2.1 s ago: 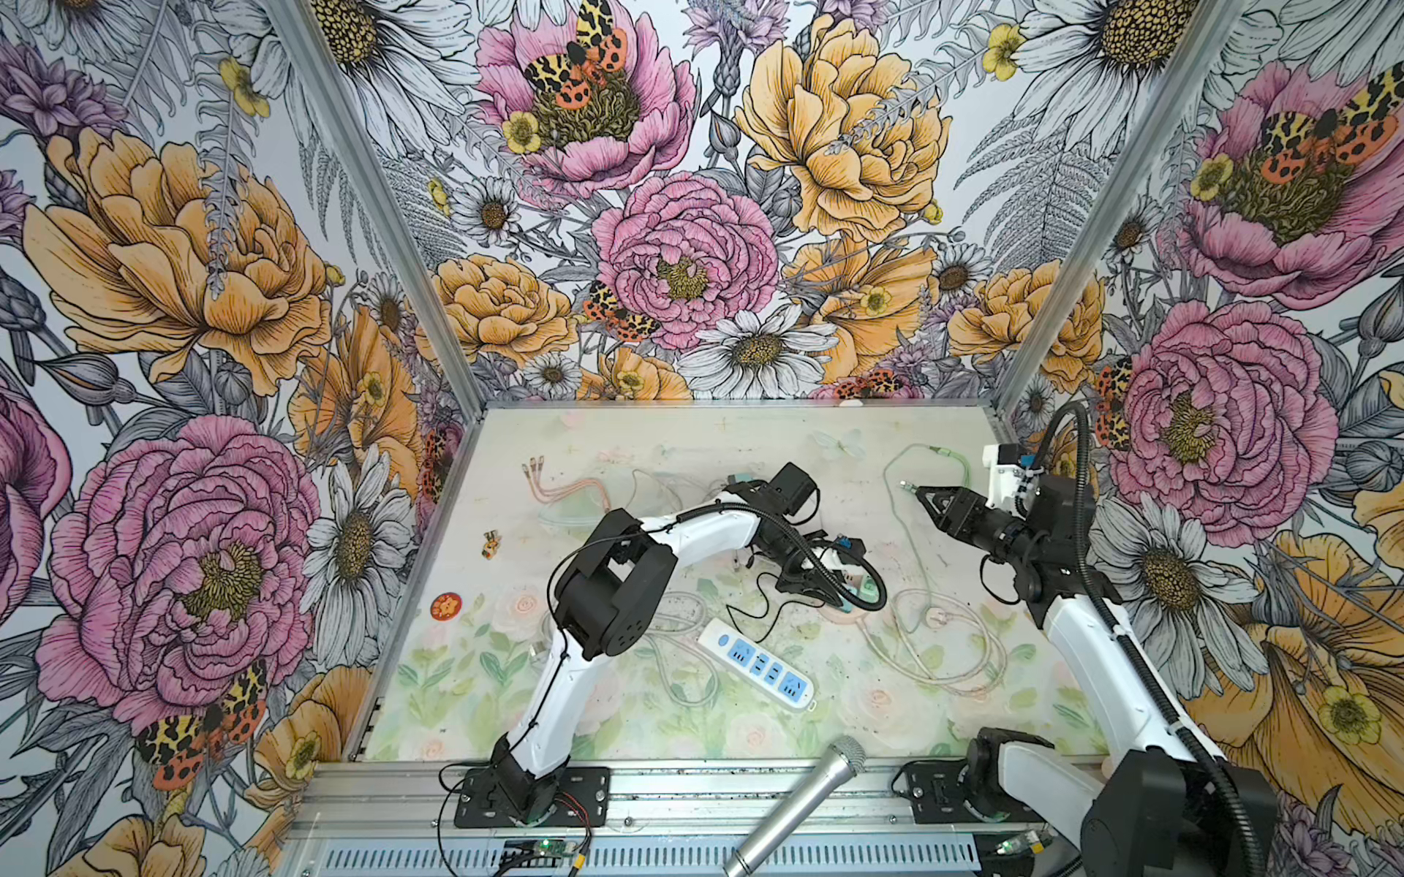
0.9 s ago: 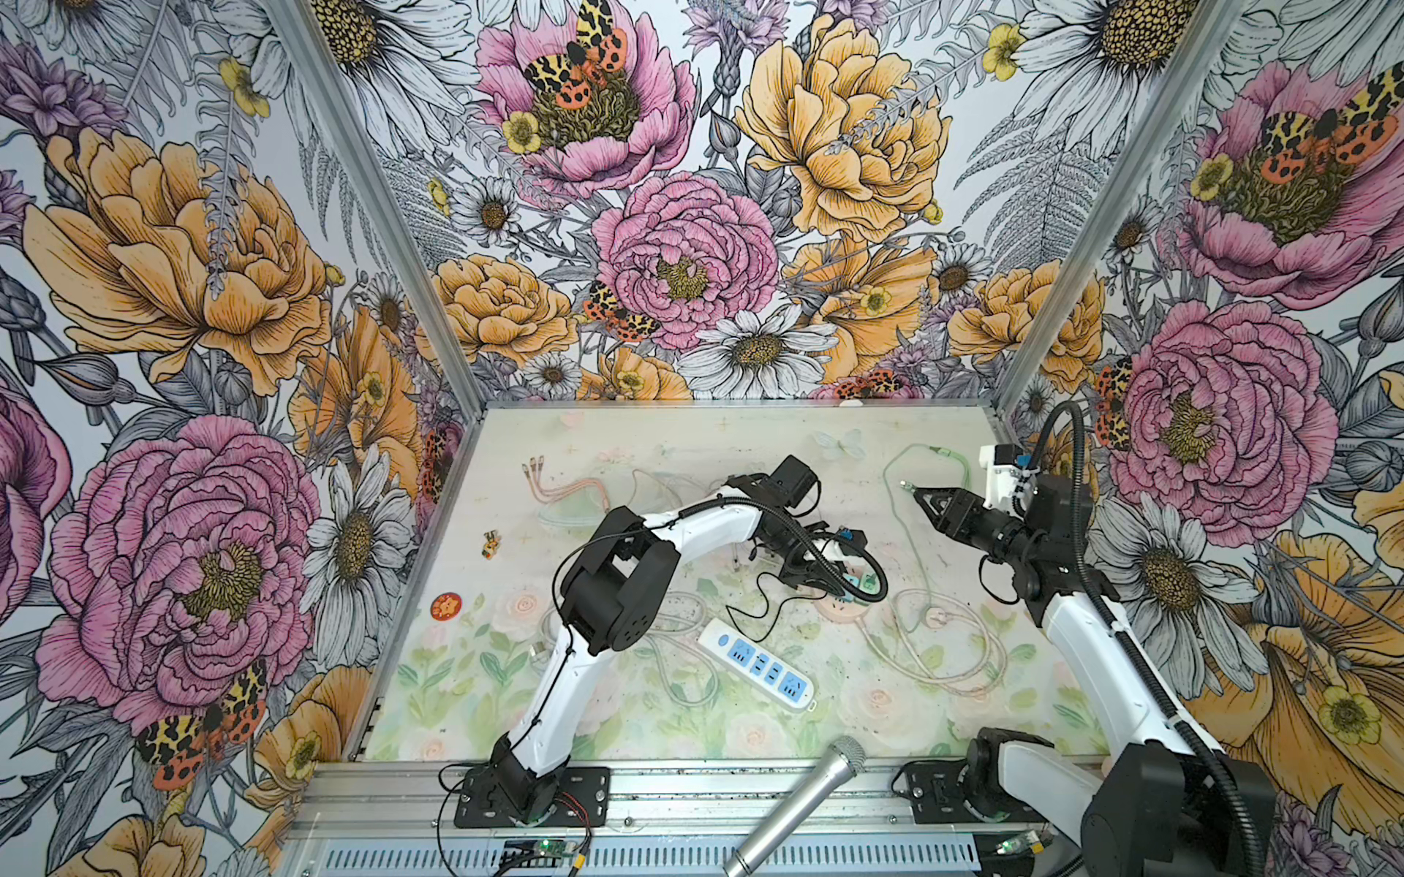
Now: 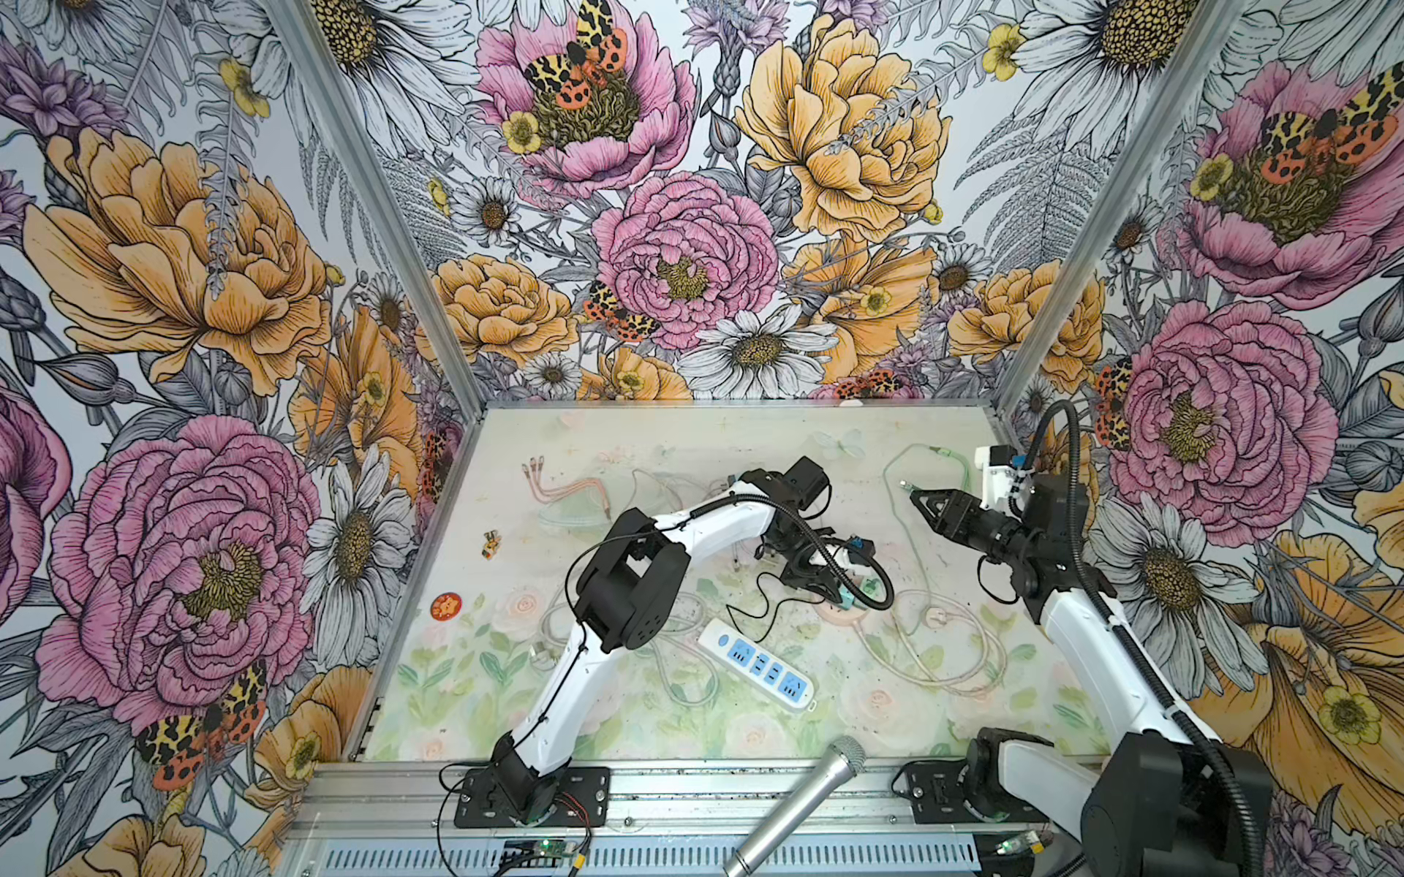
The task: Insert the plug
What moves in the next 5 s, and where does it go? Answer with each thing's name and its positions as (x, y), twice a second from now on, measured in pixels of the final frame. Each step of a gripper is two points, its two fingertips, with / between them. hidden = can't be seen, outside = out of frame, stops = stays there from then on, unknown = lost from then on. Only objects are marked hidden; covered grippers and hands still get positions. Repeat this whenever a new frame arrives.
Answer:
round pink socket hub: (845, 605) (842, 610) (849, 618) (849, 618) (849, 618) (851, 611) (860, 578) (861, 564) (862, 550) (862, 540) (862, 537)
teal charger with black lead: (847, 594) (847, 599) (856, 607) (858, 610) (858, 609) (861, 600) (865, 570) (866, 557) (868, 545) stops
black cable: (768, 605) (768, 605) (772, 607) (772, 607) (772, 607) (775, 606) (786, 602) (791, 598) (796, 594) (802, 592) (812, 592)
green charger with green lead: (869, 585) (869, 590) (877, 603) (879, 603) (878, 605) (881, 595) (884, 563) (885, 550) (886, 536) stops
left gripper: (838, 603)/(847, 588) (836, 607)/(847, 592) (847, 616)/(856, 601) (849, 619)/(858, 603) (849, 620)/(858, 602) (853, 610)/(862, 594) (861, 582)/(870, 566) (857, 574)/(867, 558) (852, 566)/(864, 549) (838, 569)/(852, 551) (810, 588)/(825, 570)
right gripper: (908, 491)/(913, 500) (908, 493)/(913, 502) (904, 502)/(908, 509) (908, 531)/(910, 540) (906, 535)/(910, 544) (909, 529)/(913, 538) (921, 505)/(923, 514) (930, 497)/(933, 506) (940, 489)/(942, 498) stops

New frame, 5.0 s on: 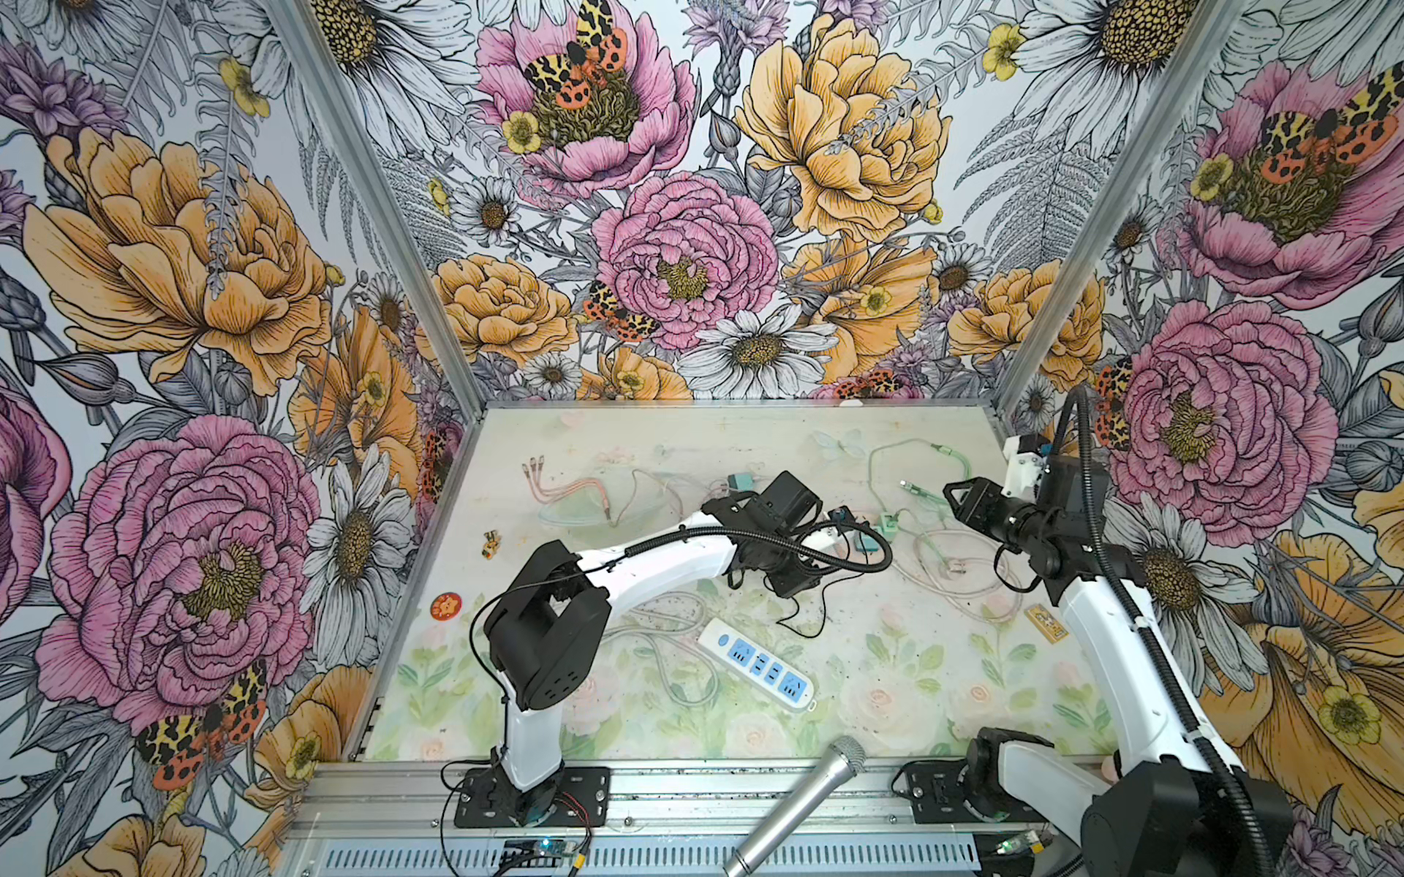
black cable: (812, 592) (818, 592) (823, 592) (823, 592) (823, 592) (823, 592) (834, 588) (838, 540) (846, 504) (851, 493) (848, 490)
left gripper: (810, 588)/(825, 570) (796, 611)/(811, 597) (785, 630)/(800, 619) (780, 631)/(797, 623) (780, 634)/(798, 627) (785, 638)/(798, 633) (791, 629)/(804, 624) (805, 532)/(818, 528) (818, 486)/(830, 483) stops
right gripper: (943, 485)/(945, 493) (936, 483)/(938, 492) (930, 482)/(933, 491) (932, 481)/(934, 489) (934, 480)/(936, 489) (935, 480)/(937, 489) (936, 480)/(939, 489) (937, 474)/(939, 483) (934, 462)/(936, 470) (924, 456)/(926, 465) (916, 458)/(918, 467)

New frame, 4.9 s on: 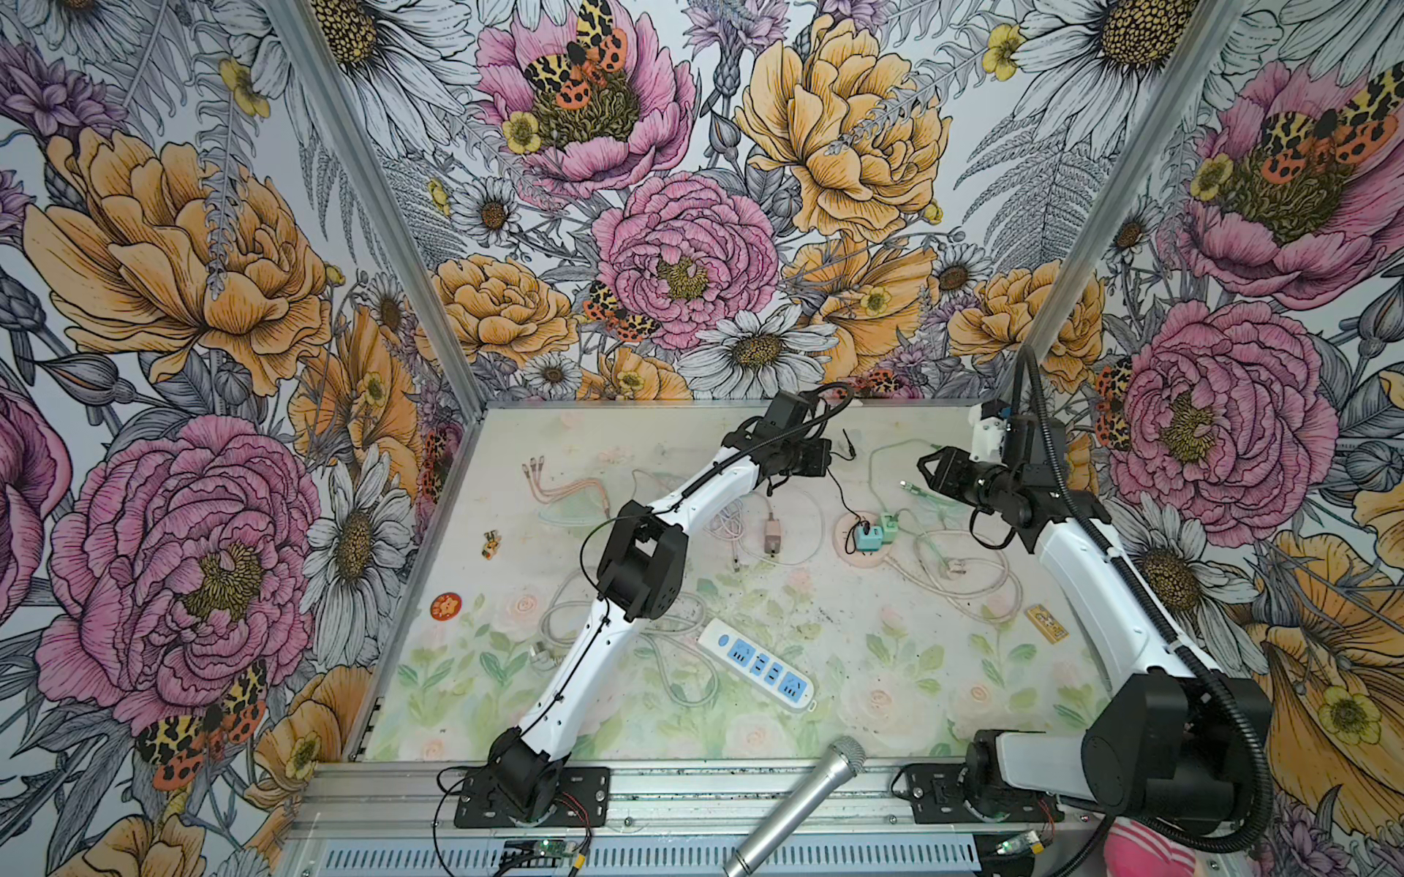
left gripper: (814, 476)/(827, 471) (820, 491)/(840, 480) (762, 481)/(784, 463) (703, 545)/(725, 534) (705, 534)/(727, 527) (729, 531)/(752, 526) (757, 548)/(781, 545) (766, 565)/(790, 563) (756, 574)/(777, 570) (749, 574)/(766, 565) (730, 554)/(746, 540)
right gripper: (917, 458)/(919, 467) (913, 456)/(915, 465) (891, 458)/(894, 467) (845, 472)/(847, 480) (821, 483)/(823, 492) (814, 485)/(816, 493) (822, 481)/(824, 489) (820, 483)/(822, 492) (819, 485)/(821, 494) (805, 494)/(807, 503) (784, 503)/(786, 512)

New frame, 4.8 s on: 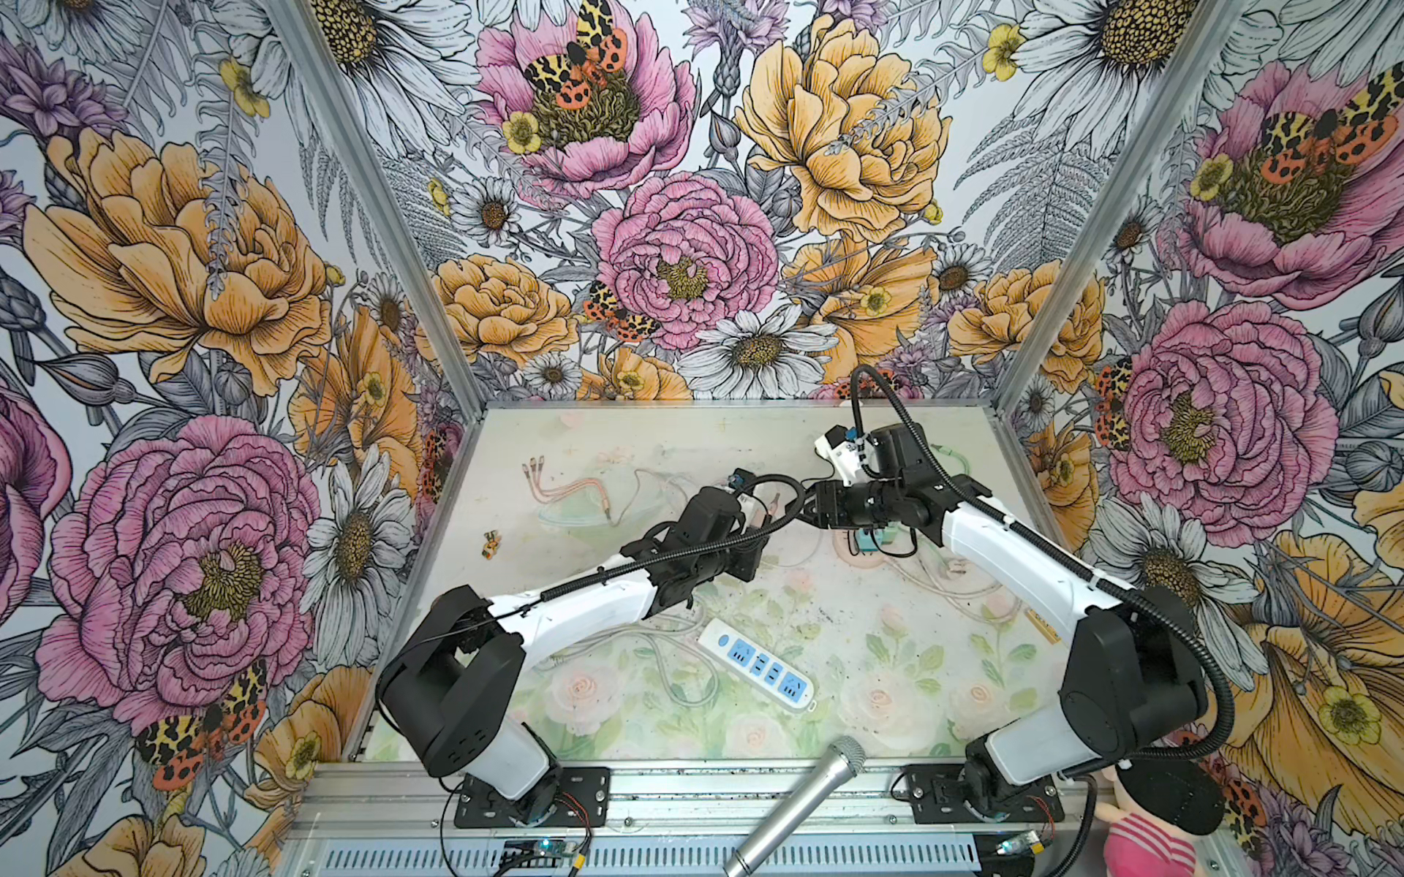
pink charger plug: hidden hidden (667, 469) (691, 499) (711, 506) (719, 512) (724, 517) (728, 521) (739, 528) (768, 588) (775, 632)
left gripper: (746, 568)/(761, 550) (707, 534)/(723, 525) (669, 500)/(684, 499) (679, 517)/(694, 519) (700, 524)/(715, 526) (709, 523)/(725, 525) (714, 524)/(730, 527) (706, 531)/(725, 535) (663, 563)/(689, 566) (645, 568)/(669, 570) (648, 567)/(672, 569)
right gripper: (785, 504)/(788, 513) (781, 502)/(783, 510) (776, 499)/(778, 508) (764, 499)/(766, 508) (734, 513)/(736, 525) (713, 520)/(716, 534) (710, 520)/(715, 532) (715, 520)/(720, 531) (726, 524)/(731, 535) (755, 583)/(761, 594) (764, 627)/(769, 638)

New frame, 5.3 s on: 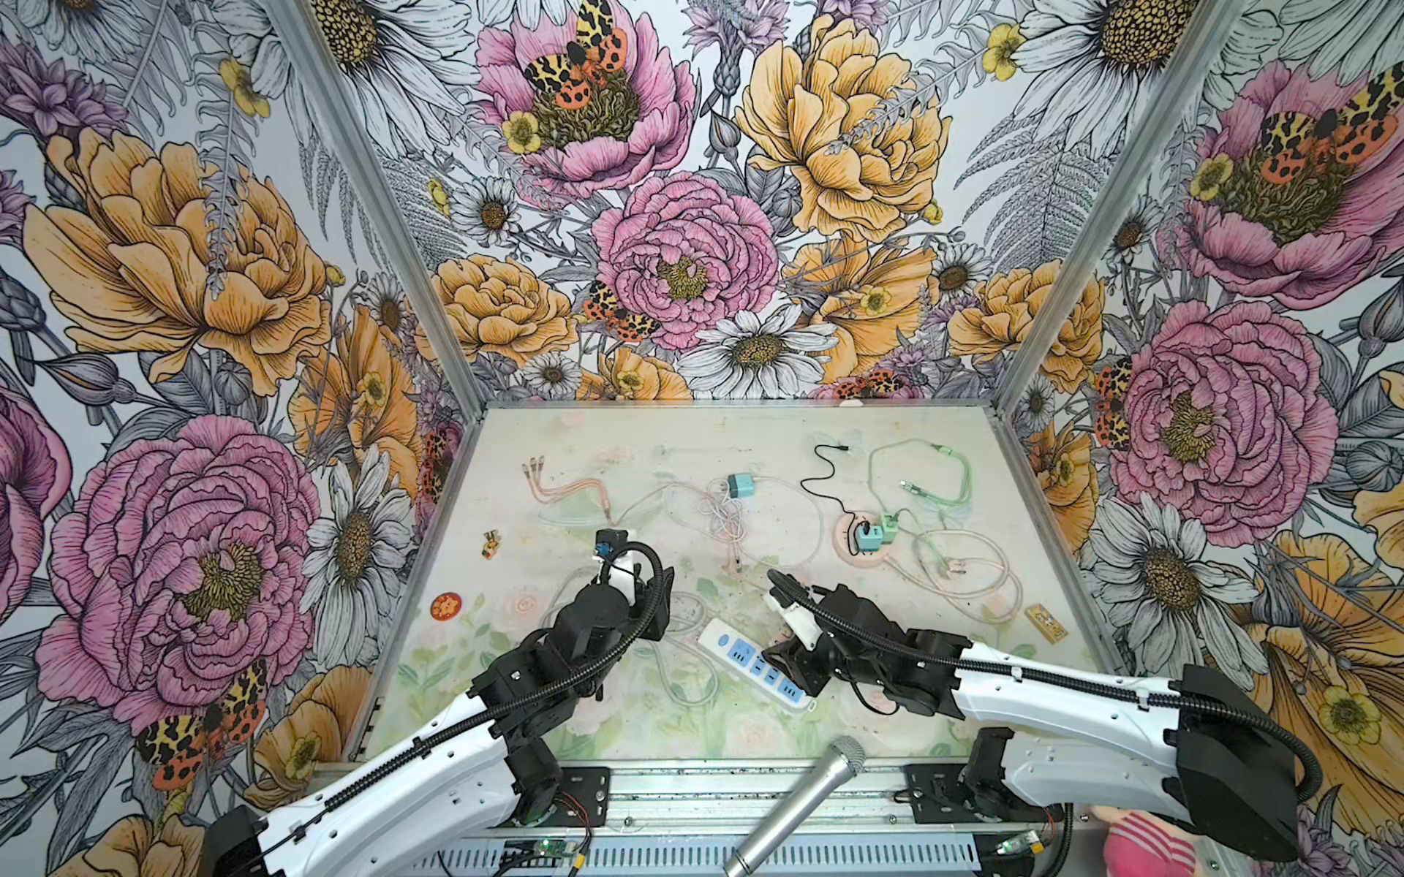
left gripper: (649, 568)/(673, 570) (652, 570)/(676, 572) (652, 570)/(676, 572) (653, 570)/(678, 572) (651, 573)/(675, 575) (649, 576)/(673, 578) (651, 573)/(675, 577) (657, 573)/(681, 577) (655, 566)/(678, 570) (664, 559)/(686, 560) (696, 528)/(715, 512)
right gripper: (761, 649)/(768, 660) (759, 662)/(768, 671) (757, 662)/(765, 671) (751, 660)/(762, 669) (750, 661)/(761, 670) (748, 662)/(761, 671) (749, 663)/(762, 670) (750, 665)/(764, 666) (751, 668)/(766, 661) (760, 662)/(779, 653) (799, 609)/(827, 638)

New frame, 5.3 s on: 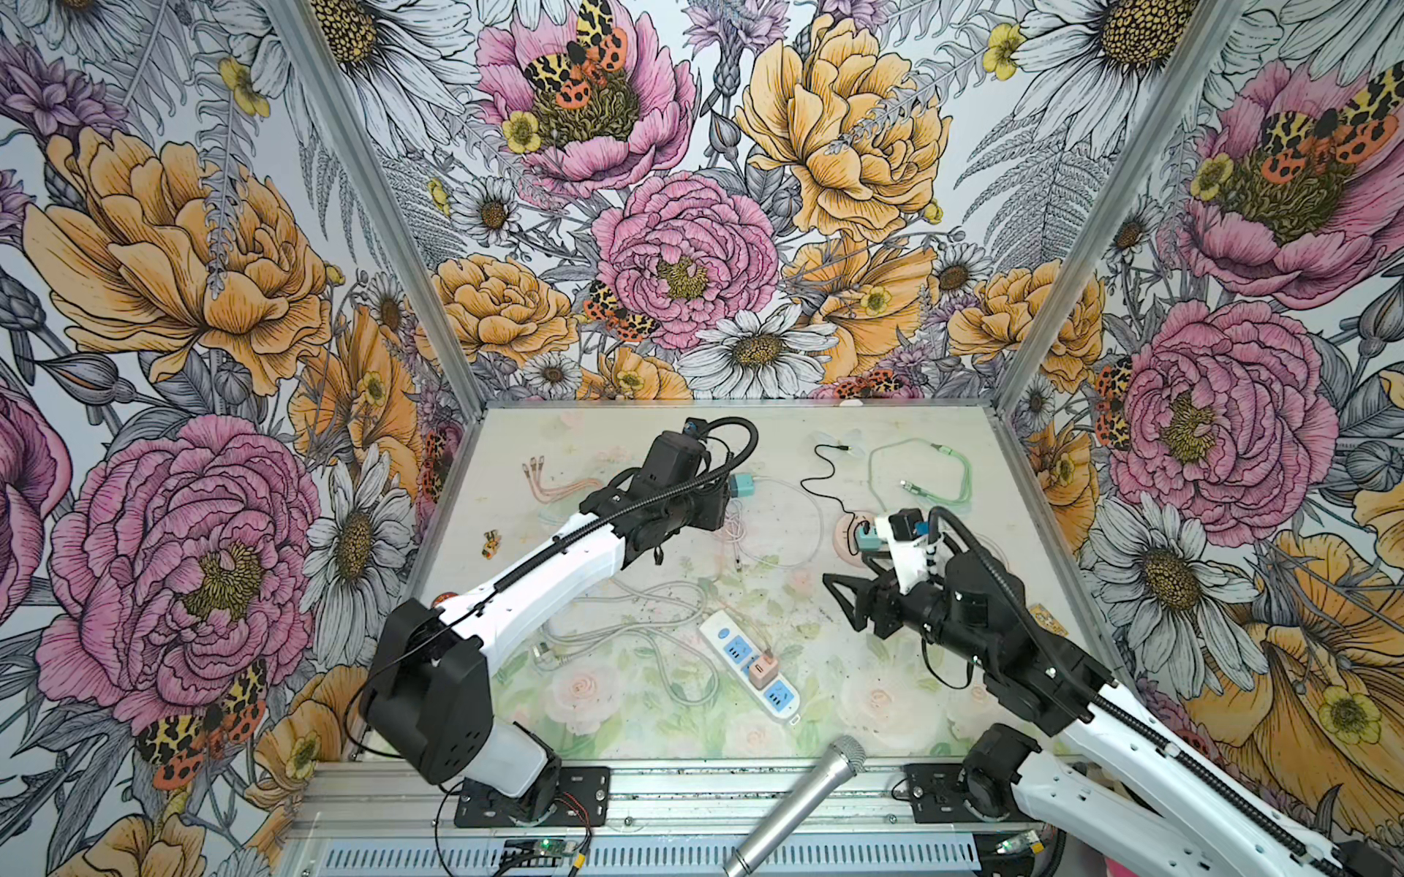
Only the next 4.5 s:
teal charger with white lead: (741, 485) (741, 485) (741, 485) (743, 485) (744, 485) (746, 485) (746, 442) (723, 386) (684, 364) (690, 452)
left gripper: (715, 509)/(733, 482) (726, 498)/(748, 476) (722, 482)/(741, 463) (725, 487)/(745, 468) (729, 493)/(749, 474) (733, 498)/(752, 480) (732, 460)/(751, 444) (709, 405)/(729, 396) (673, 379)/(695, 377) (677, 467)/(699, 465)
right gripper: (823, 577)/(856, 629) (812, 524)/(840, 555) (816, 509)/(845, 535) (817, 506)/(845, 533) (818, 504)/(846, 531) (818, 502)/(847, 528) (813, 504)/(843, 533) (788, 522)/(820, 549) (766, 542)/(798, 566) (766, 527)/(802, 557)

